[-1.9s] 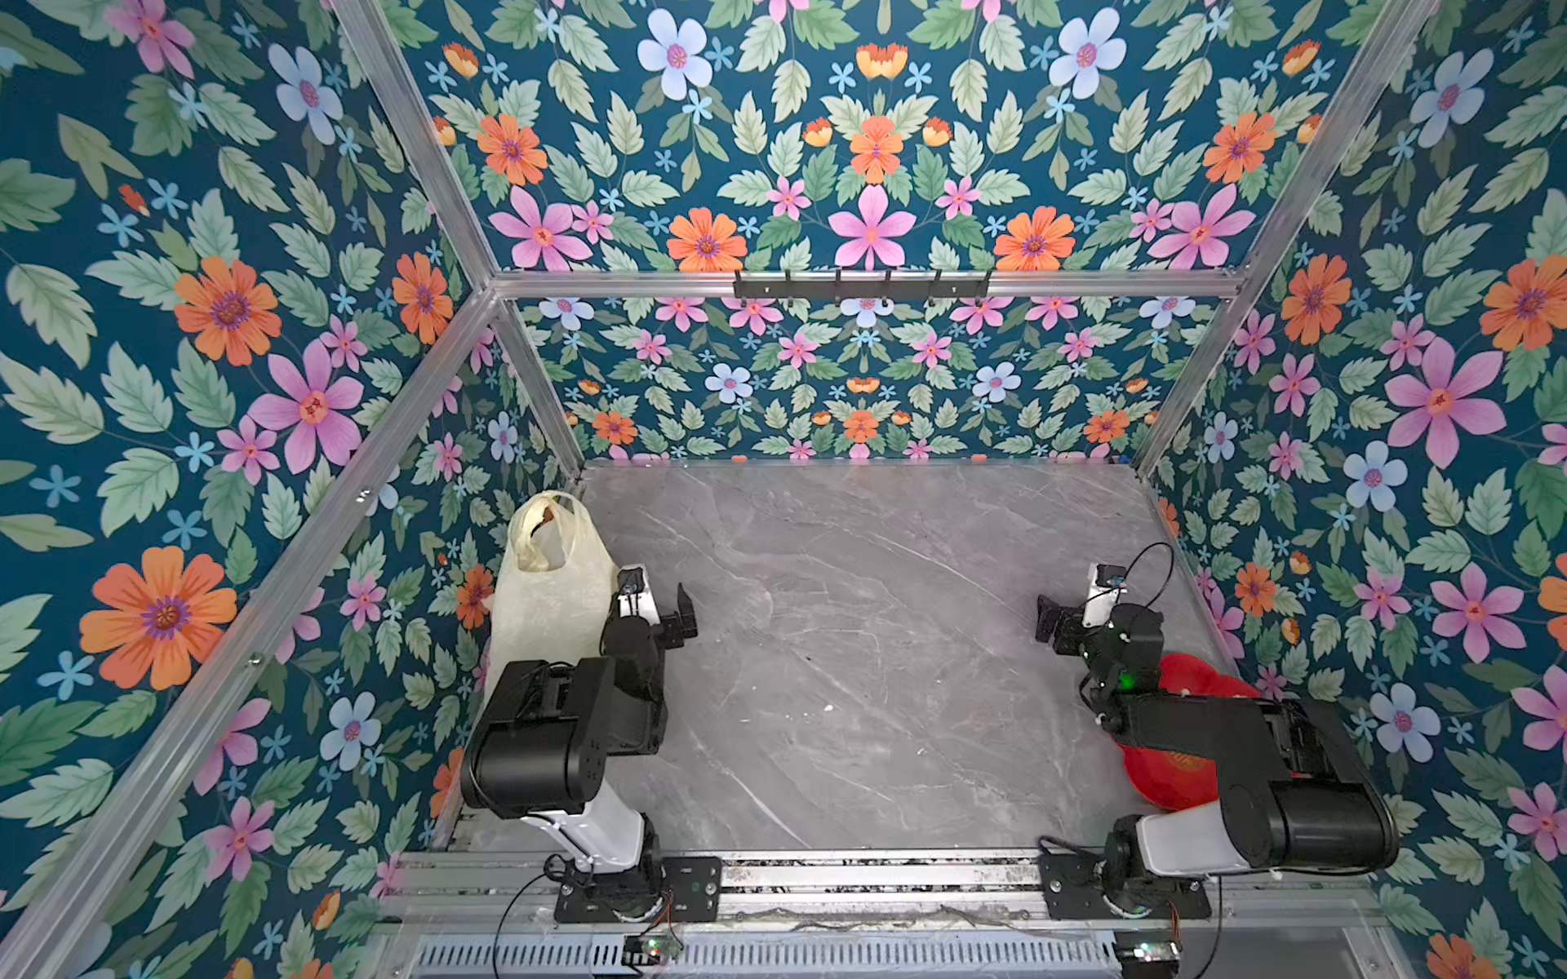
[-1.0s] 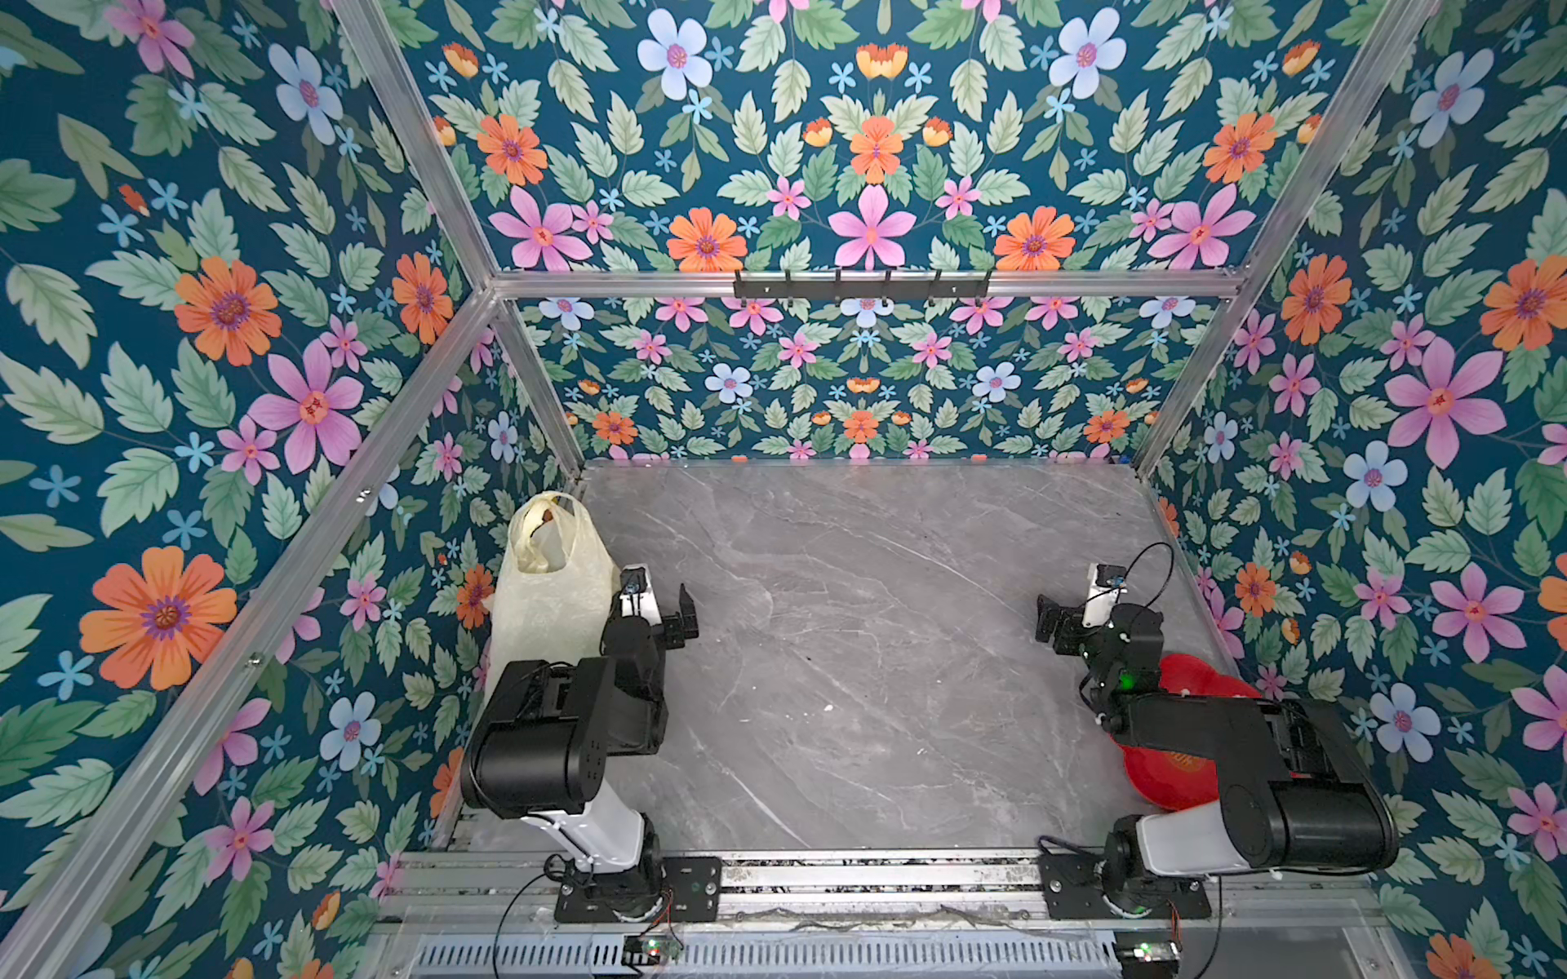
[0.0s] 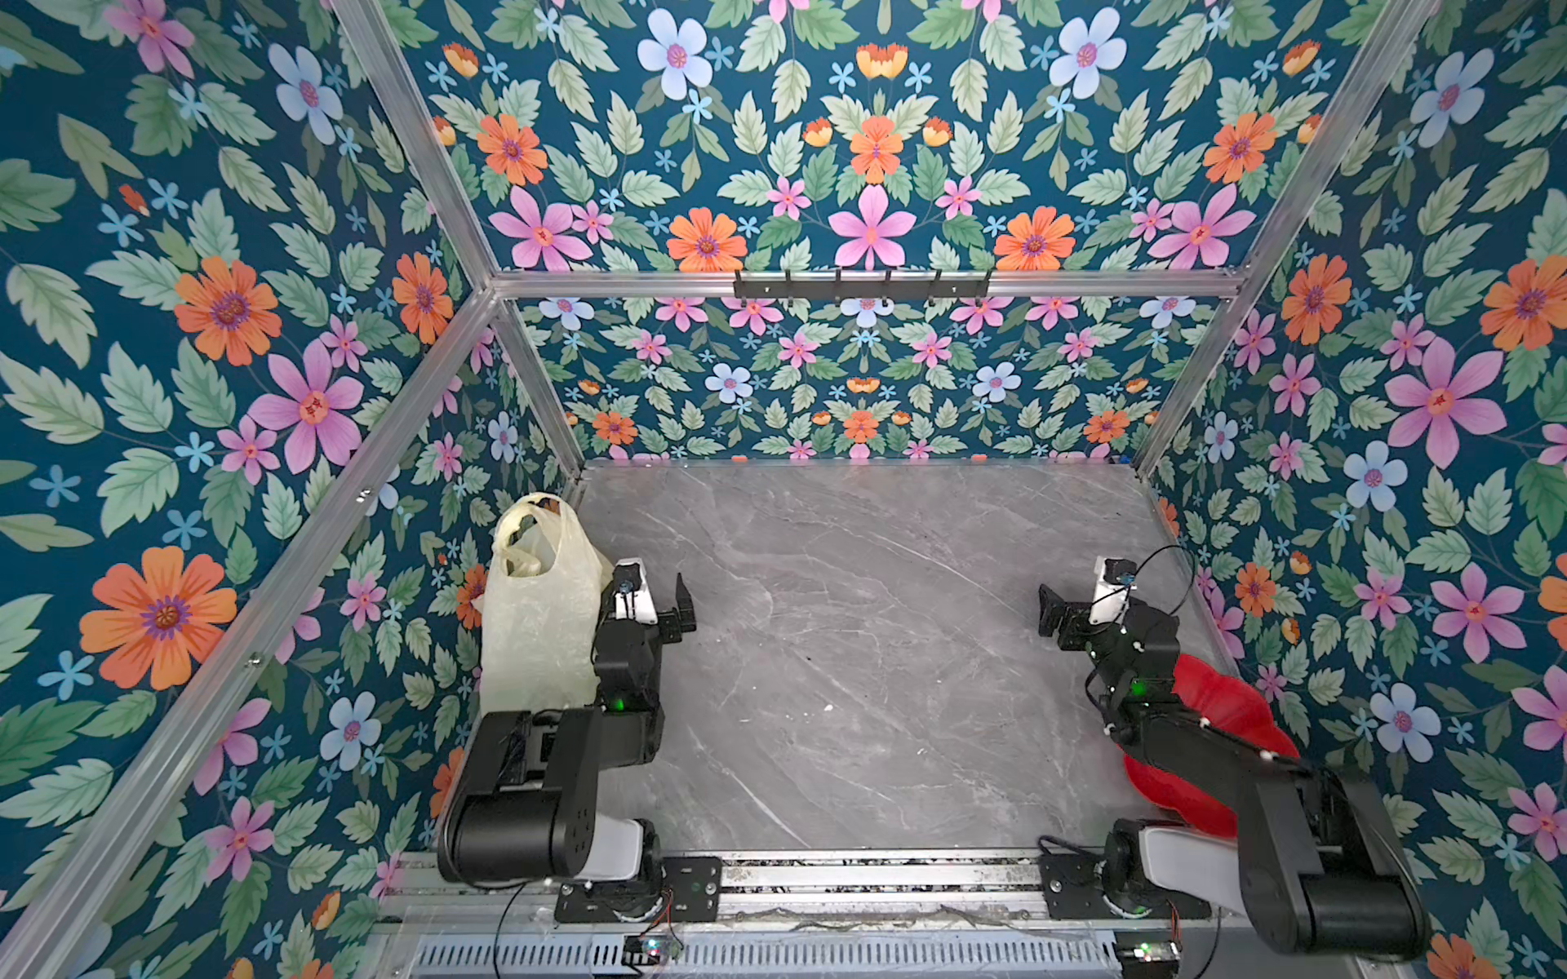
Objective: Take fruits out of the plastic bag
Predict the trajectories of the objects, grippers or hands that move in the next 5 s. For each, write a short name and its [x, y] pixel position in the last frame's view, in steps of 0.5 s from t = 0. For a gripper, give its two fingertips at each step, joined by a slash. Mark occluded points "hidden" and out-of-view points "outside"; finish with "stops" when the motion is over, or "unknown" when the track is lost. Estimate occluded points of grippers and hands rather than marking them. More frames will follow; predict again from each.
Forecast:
cream plastic bag with orange print: [544, 636] [544, 641] [566, 649] [566, 647] [566, 645] [584, 634] [677, 599] [771, 565] [811, 551] [815, 551] [828, 554]
robot's left gripper: [614, 583]/[676, 576] [593, 522]/[657, 501] [540, 509]/[604, 467] [522, 526]/[588, 485] [555, 532]/[589, 512] [640, 476]/[640, 476] [850, 437]/[851, 437] [910, 532]/[910, 532] [903, 486]/[903, 486] [912, 477]/[912, 477] [876, 468]/[912, 472]
robot's right gripper: [1044, 588]/[1103, 590] [1098, 558]/[1165, 562] [1097, 559]/[1150, 581] [1060, 571]/[1107, 591] [1050, 580]/[1093, 601] [1046, 576]/[1086, 596] [1033, 568]/[1074, 586] [987, 558]/[1031, 567] [913, 605]/[956, 585] [872, 568]/[904, 550] [898, 538]/[899, 537]

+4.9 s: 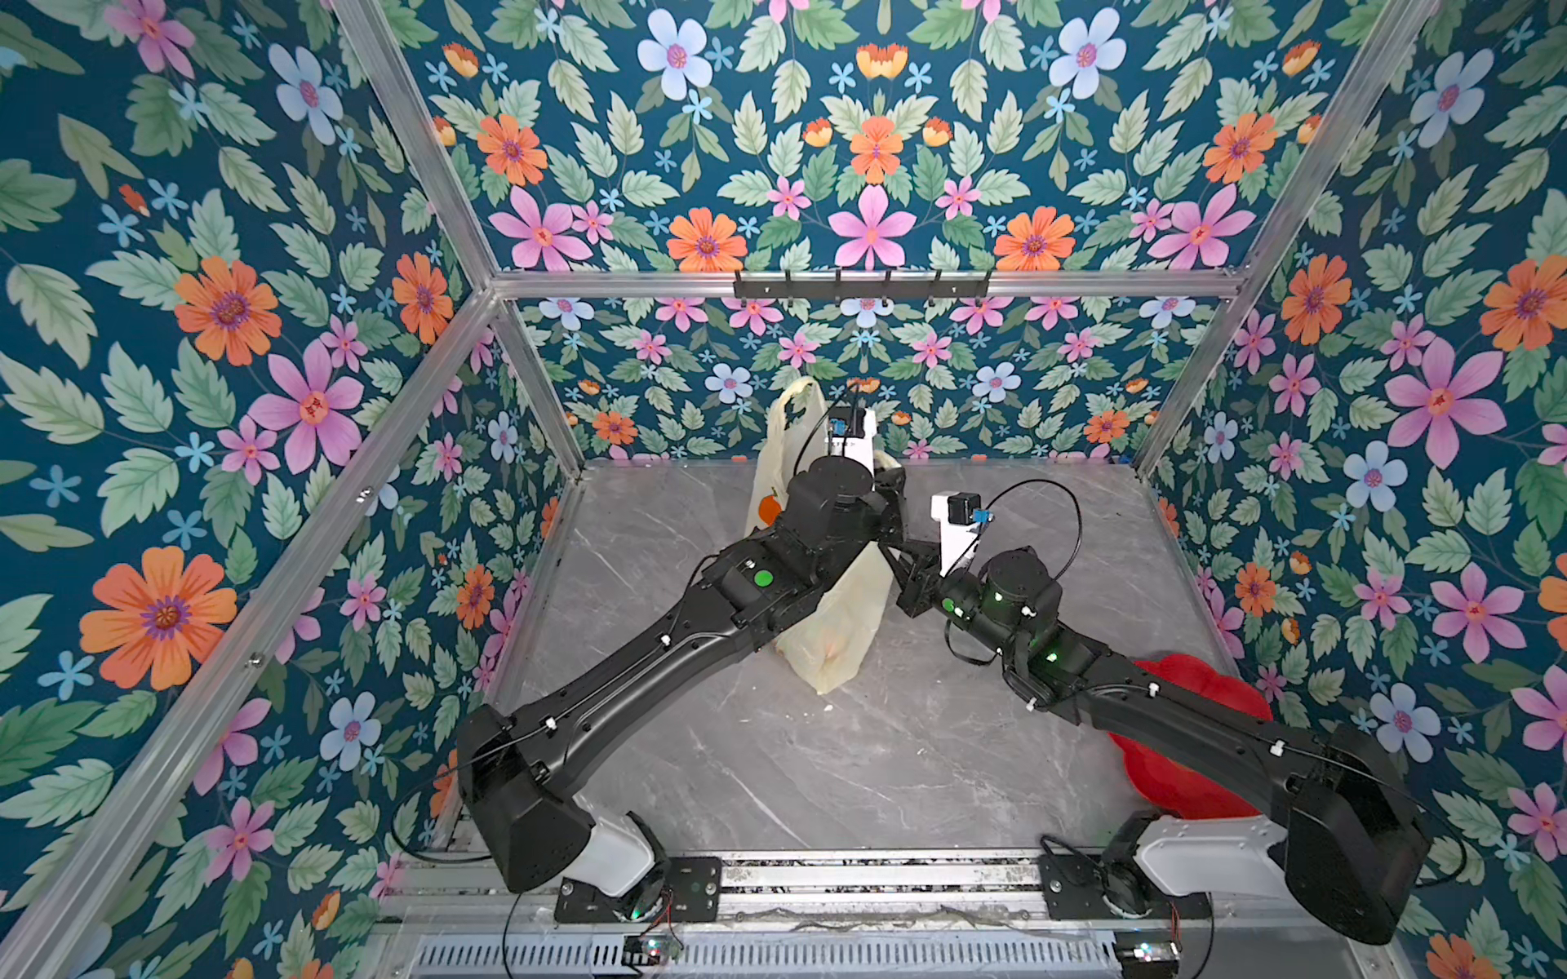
cream plastic bag with orange print: [820, 553] [857, 558] [859, 560] [859, 560] [864, 563] [869, 566] [860, 573] [844, 580] [841, 580] [838, 583] [838, 603]
robot's left gripper: [889, 473]/[908, 475] [733, 425]/[808, 430] [730, 382]/[792, 400] [772, 404]/[820, 423] [770, 410]/[770, 410] [806, 481]/[807, 481] [816, 504]/[816, 504] [797, 519]/[798, 518] [796, 522]/[797, 522] [770, 525]/[771, 525] [703, 583]/[703, 583]
robot's right gripper: [882, 539]/[885, 538] [947, 554]/[949, 553] [965, 556]/[966, 556] [963, 556]/[965, 555] [979, 534]/[981, 534] [975, 503]/[997, 499] [943, 536]/[990, 539] [876, 492]/[933, 496] [833, 475]/[893, 474] [889, 480]/[900, 480] [954, 567]/[956, 567]

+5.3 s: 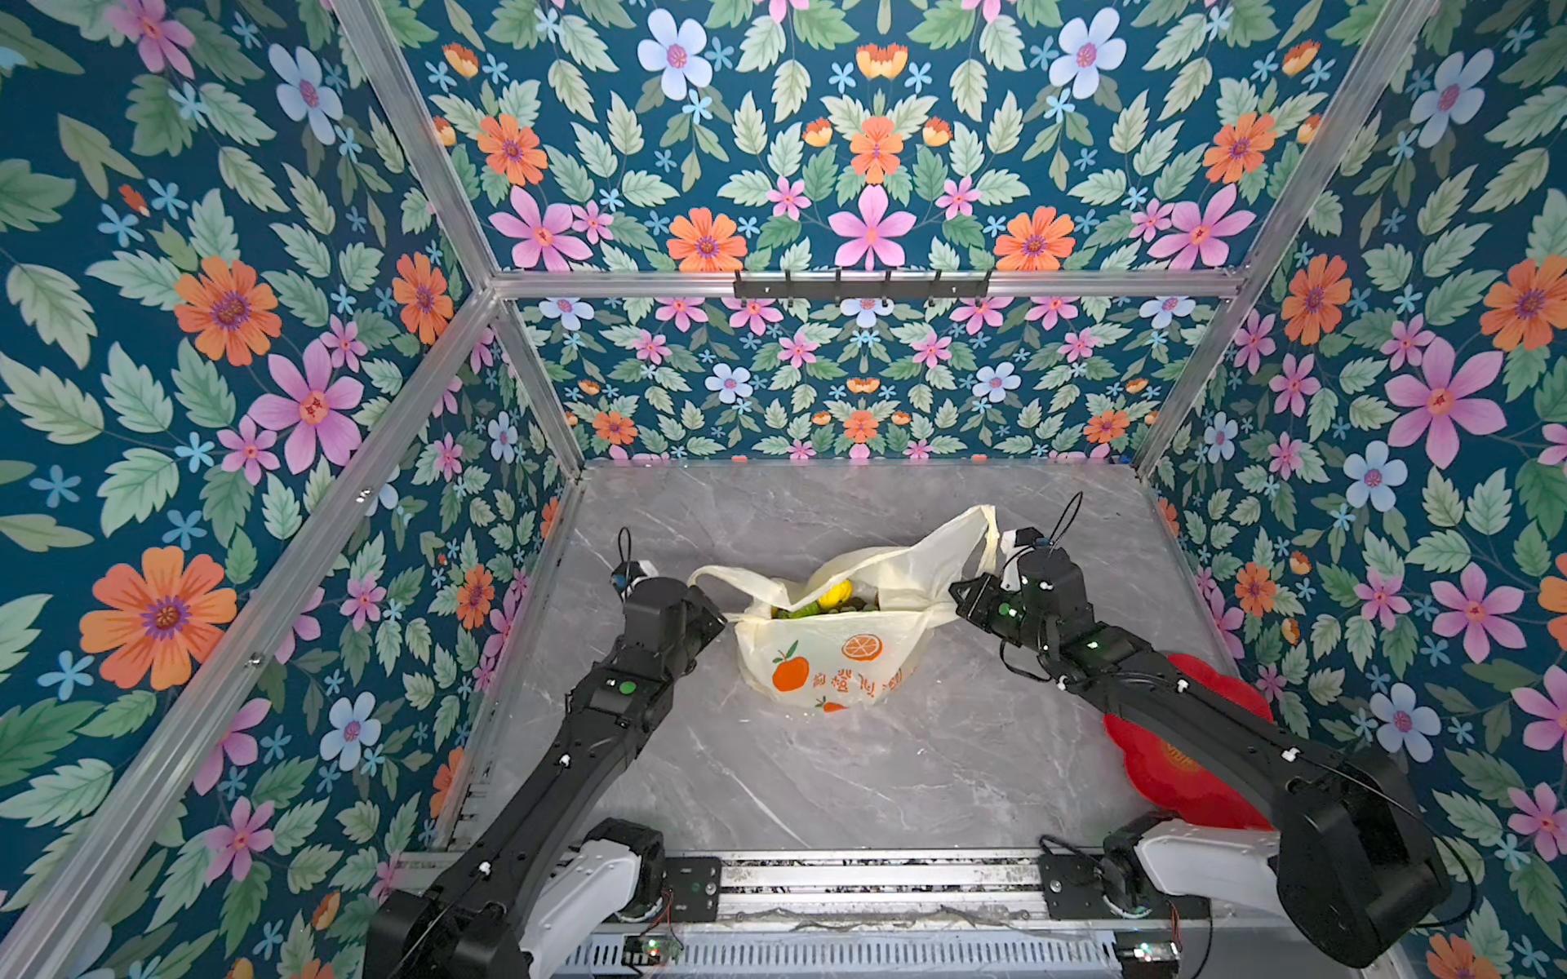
cream plastic bag with orange print: [840, 629] [845, 622] [845, 623] [845, 624] [847, 624] [850, 623] [854, 622] [863, 615] [870, 609] [868, 612] [859, 618]
robot's left gripper: [712, 601]/[713, 600] [707, 617]/[745, 598] [791, 601]/[839, 603] [766, 606]/[821, 611] [725, 623]/[780, 624] [712, 642]/[763, 633] [755, 644]/[773, 638] [760, 601]/[761, 601] [789, 586]/[790, 586] stops
robot's right gripper: [950, 587]/[952, 588] [935, 575]/[936, 576] [933, 572]/[934, 572] [941, 574]/[942, 574] [941, 578]/[943, 579] [940, 580]/[941, 580] [937, 583]/[938, 583] [978, 586]/[979, 587] [973, 573]/[1013, 587] [953, 572]/[1015, 569] [906, 566]/[963, 555]

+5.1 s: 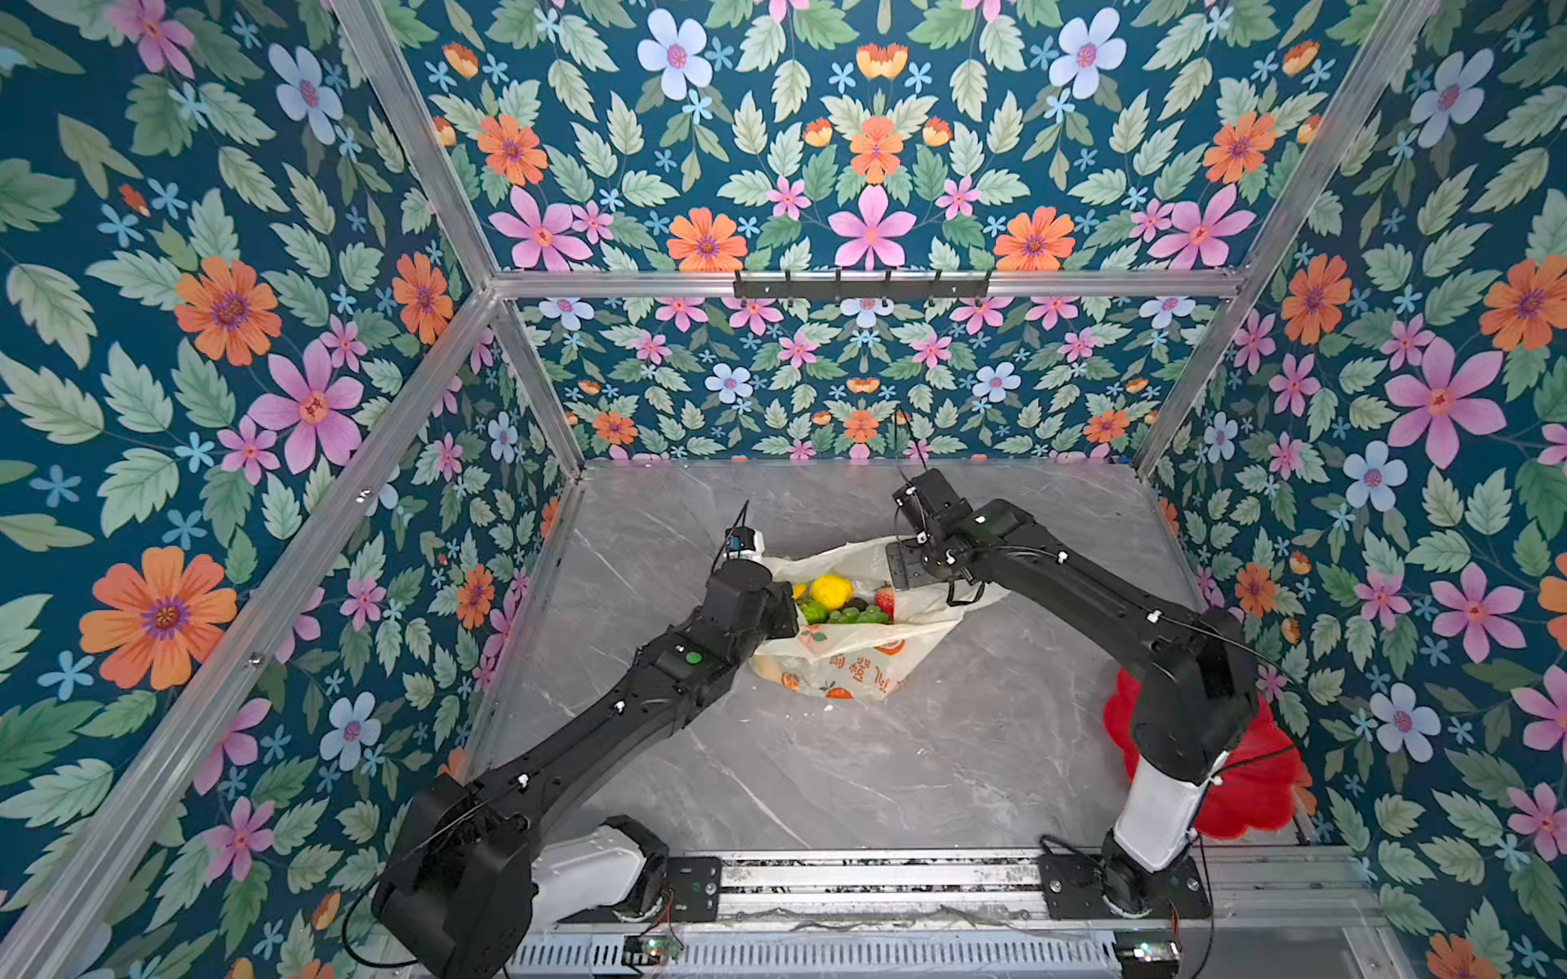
robot's left gripper: [785, 590]/[785, 590] [781, 593]/[782, 593] [723, 572]/[723, 571] [790, 562]/[790, 562] [717, 596]/[717, 596] [757, 581]/[758, 581] [777, 601]/[777, 601] [770, 605]/[771, 605] [723, 605]/[723, 605] [751, 569]/[752, 569] [708, 586]/[746, 567]
robot's right gripper: [900, 568]/[956, 557] [902, 570]/[916, 568] [959, 540]/[960, 540] [936, 535]/[937, 535] [953, 523]/[954, 524] [913, 509]/[923, 514] [914, 558]/[954, 559] [896, 595]/[937, 596] [916, 582]/[917, 582] [918, 564]/[919, 565] [914, 577]/[915, 577]

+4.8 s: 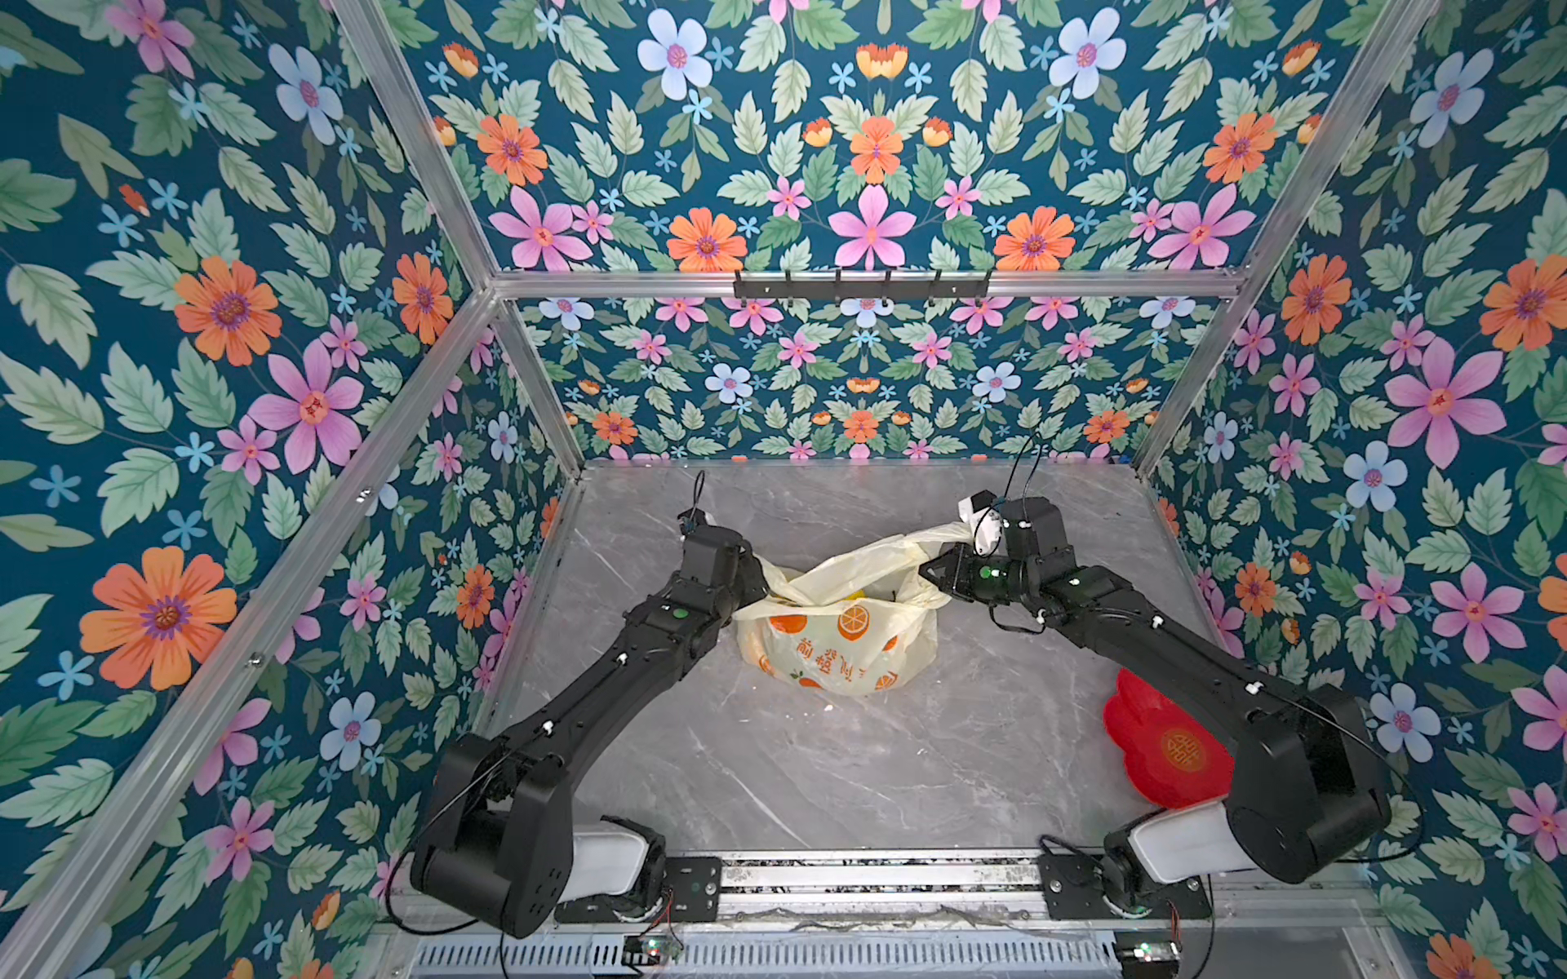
robot's left gripper: [730, 577]/[758, 564] [712, 608]/[756, 585] [739, 647]/[741, 645] [771, 650]/[772, 649] [792, 654]/[793, 654] [786, 656]/[787, 656] [742, 663]/[743, 663] [718, 665]/[757, 654] [729, 602]/[782, 604] [739, 588]/[789, 605] [732, 591]/[768, 598]
robot's right gripper: [920, 569]/[921, 569] [918, 585]/[920, 586] [936, 570]/[937, 571] [916, 526]/[917, 527] [916, 528]/[952, 542] [905, 573]/[933, 578] [936, 594]/[937, 595] [937, 580]/[938, 581] stops

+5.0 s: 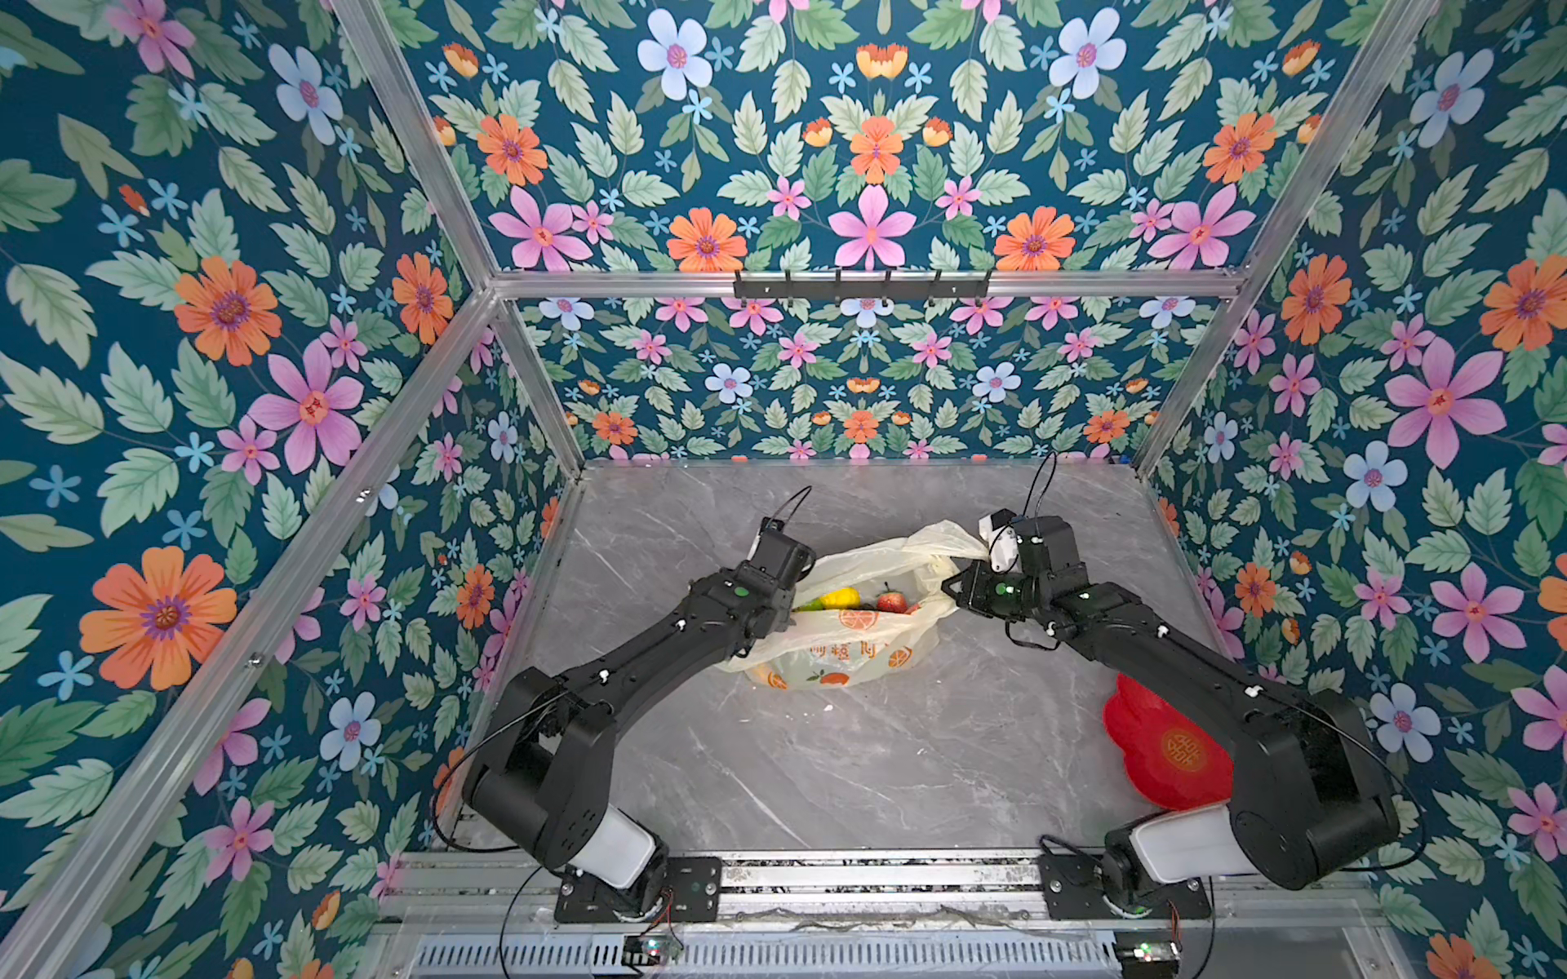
yellow lemon: [840, 600] [837, 597] [833, 591] [832, 592] [832, 592] [831, 592] [825, 586] stops
red fruit: [891, 602] [889, 602] [884, 600] [881, 602] [881, 605] [881, 605] hidden [870, 578] stops
robot's left gripper: [733, 589]/[772, 599] [727, 581]/[728, 581] [725, 545]/[725, 544] [710, 560]/[755, 546] [716, 614]/[768, 593] [732, 632]/[739, 629] [751, 596]/[752, 596] [758, 628]/[759, 627] [773, 642]/[773, 642] stops
robot's right gripper: [943, 584]/[944, 585] [937, 585]/[938, 586] [918, 579]/[919, 579] [915, 589]/[916, 589] [915, 601]/[916, 601] [929, 582]/[931, 583] [895, 530]/[896, 531] [912, 560]/[913, 561] [911, 564]/[942, 576] [888, 572]/[935, 583] [923, 595]/[929, 597]

